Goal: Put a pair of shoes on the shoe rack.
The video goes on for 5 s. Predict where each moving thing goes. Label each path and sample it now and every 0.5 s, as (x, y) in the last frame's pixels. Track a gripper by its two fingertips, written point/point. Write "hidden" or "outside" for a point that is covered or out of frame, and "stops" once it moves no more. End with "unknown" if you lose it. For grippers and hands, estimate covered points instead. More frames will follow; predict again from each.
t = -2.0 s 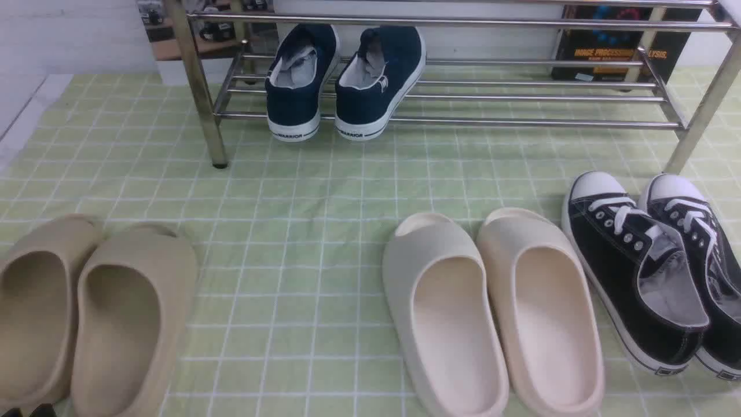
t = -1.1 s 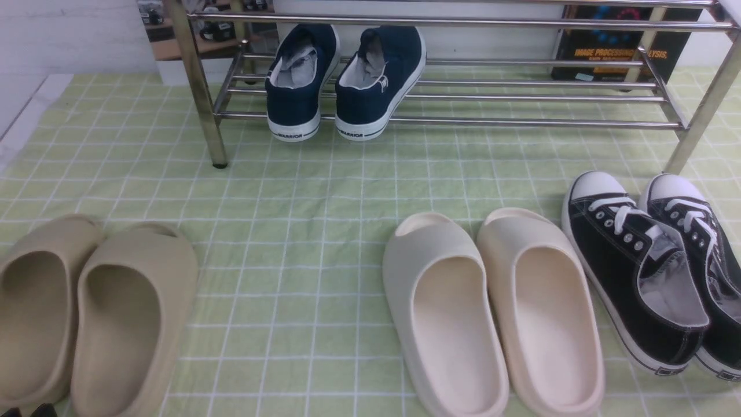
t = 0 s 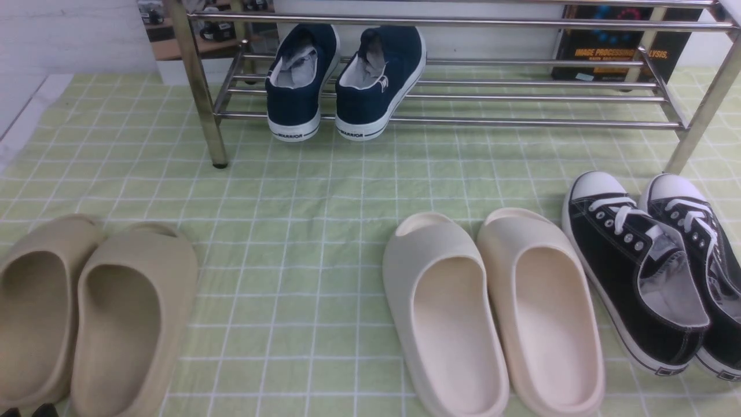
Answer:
black canvas sneaker: (633, 273) (633, 273) (633, 273) (633, 273) (633, 273) (633, 273) (633, 273) (662, 189) (591, 147) (551, 114) (542, 86)
robot's right gripper: outside outside outside outside outside (675, 306)/(695, 297) (628, 331)/(649, 322) (660, 241)/(662, 240) (582, 181)/(584, 181) (541, 145)/(543, 145) (534, 118)/(536, 117)

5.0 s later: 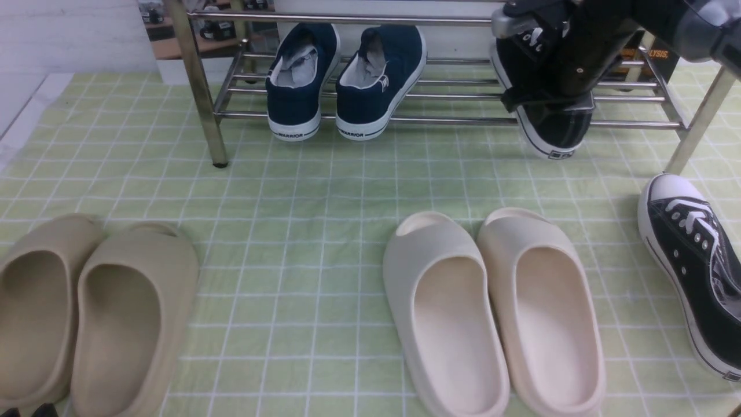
black canvas sneaker: (699, 275) (699, 275) (699, 275) (699, 275) (699, 275) (699, 275) (699, 275) (699, 275) (699, 275) (681, 203) (662, 132)
robot's right gripper: (534, 118)/(536, 117) (525, 113)/(552, 102) (574, 138)/(587, 133) (561, 140)/(561, 140) (561, 131)/(571, 128) (634, 123)/(684, 106) (710, 293)/outside (704, 307)/(739, 298) (697, 332)/(707, 330) (705, 206)/(708, 205) (679, 176)/(681, 175)

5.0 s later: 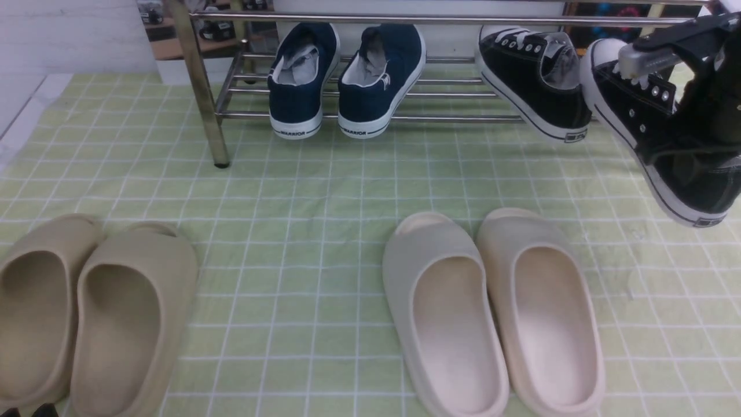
black canvas sneaker: (662, 132) (677, 110) (676, 121) (671, 117) (648, 94) (622, 81) (612, 90) (611, 93) (611, 93) (606, 88) (605, 87)
robot's right gripper: (679, 176)/(681, 175) (688, 138)/(690, 137) (689, 140)/(692, 139) (678, 151)/(680, 150) (656, 133)/(658, 132) (621, 112)/(623, 111) (613, 116)/(620, 110) (668, 85)/(709, 65) (670, 154)/(671, 154) (625, 121)/(625, 121) (663, 82)/(663, 82)

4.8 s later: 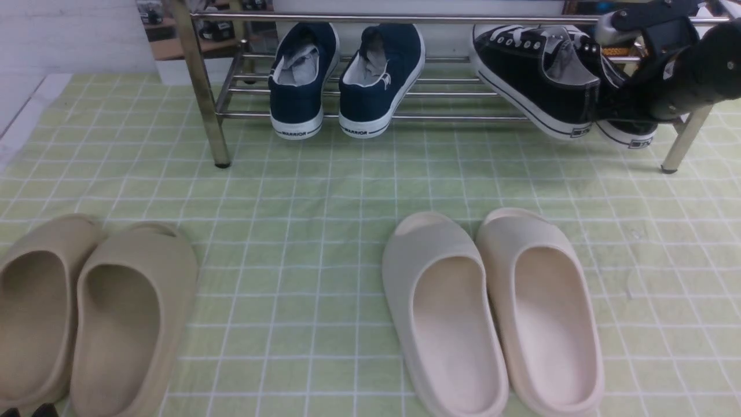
robot's right gripper: (621, 111)/(621, 111) outside outside outside outside outside outside stops

